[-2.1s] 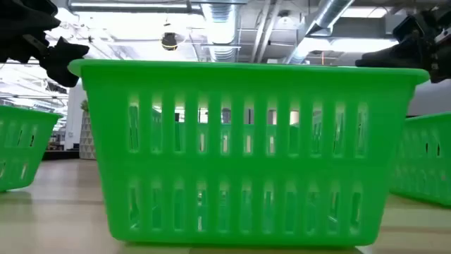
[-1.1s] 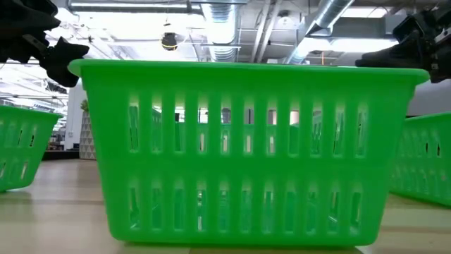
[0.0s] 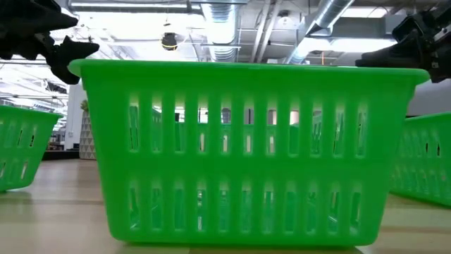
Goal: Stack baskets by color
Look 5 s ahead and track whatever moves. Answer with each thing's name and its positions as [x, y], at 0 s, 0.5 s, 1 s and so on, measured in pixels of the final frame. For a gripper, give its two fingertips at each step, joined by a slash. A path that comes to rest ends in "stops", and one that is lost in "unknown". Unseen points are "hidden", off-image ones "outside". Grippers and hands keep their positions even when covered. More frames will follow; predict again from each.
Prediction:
green slotted basket: [247, 150] [247, 150] [247, 150] [247, 150] [247, 150] [247, 150] [246, 150] [242, 150] [238, 149] stops
green slotted basket: [425, 158] [425, 158] [425, 158] [425, 158] [425, 158] [425, 158] [423, 158] [414, 158] [404, 157] [400, 157] [400, 157]
black slotted basket: hidden hidden hidden hidden hidden hidden hidden hidden [444, 62] [381, 66] [330, 82]
robot's left gripper: [99, 45]/[80, 23] [109, 29]/[98, 4] [107, 10]/outside outside [101, 23]/[108, 3] [98, 30]/[104, 12] stops
robot's right gripper: [366, 35]/[358, 44] [363, 24]/[356, 36] outside/[358, 8] outside [378, 56]/[387, 64] outside outside outside outside [358, 43]/[358, 43] [325, 74]/[324, 74]

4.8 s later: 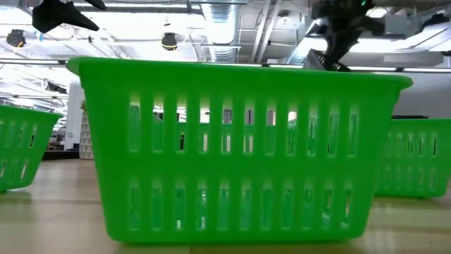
robot's right gripper: [325, 57]/[324, 57] [327, 91]/[325, 91] [326, 100]/[324, 100] [327, 103]/[321, 105] [274, 46]/[272, 57] [214, 34]/[224, 49] [184, 101]/[200, 111] [178, 103]/[195, 112] [172, 110]/[190, 119] [176, 121]/[191, 128] [184, 121]/[185, 121]

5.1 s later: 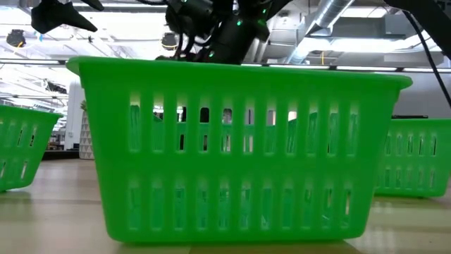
robot's right gripper: [188, 113]/[189, 114] [265, 40]/[266, 40] [342, 74]/[344, 74] [352, 98]/[355, 99] [344, 100]/[358, 103] [331, 79]/[342, 80] [328, 113]/[337, 111] [333, 141]/[340, 137] [345, 134]/[345, 134] [294, 71]/[294, 71] [227, 66]/[227, 66]

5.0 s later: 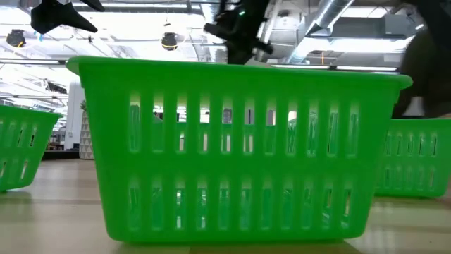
robot's right gripper: [227, 66]/[227, 66] [223, 97]/[223, 97] [224, 104]/[224, 104] [229, 107]/[232, 107] [222, 104]/[229, 104] [193, 85]/[196, 86] [148, 93]/[151, 92] [148, 120]/[152, 118] [123, 90]/[128, 90] [156, 111]/[159, 110] [162, 127]/[165, 126]

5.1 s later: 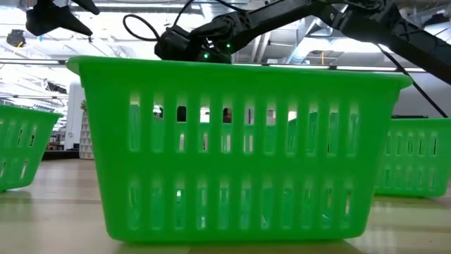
robot's right gripper: [158, 126]/[162, 126] [131, 109]/[134, 108] [170, 135]/[171, 132] [171, 133]/[171, 133] [171, 86]/[172, 86] [226, 80]/[226, 80] [231, 100]/[231, 100] [234, 101]/[234, 101] [223, 102]/[224, 102] [218, 102]/[221, 102] [218, 92]/[228, 93]

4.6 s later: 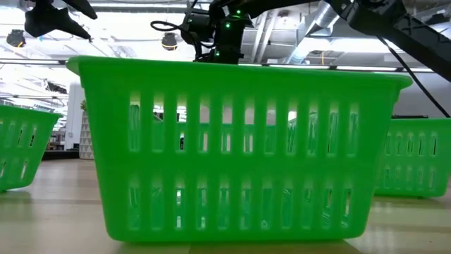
green slotted basket: [237, 149] [237, 149] [237, 149] [237, 149] [227, 149] [213, 148] [213, 148] [213, 148] [206, 148] [214, 137] [241, 123]
robot's right gripper: [217, 102]/[222, 102] [223, 84]/[232, 85] [267, 16]/[273, 22] outside [438, 95]/[446, 98] [285, 112]/[294, 113] [254, 52]/[269, 73] [274, 21]/[292, 50] [263, 43]/[283, 73] [260, 63]/[281, 90] [264, 102]/[284, 122]

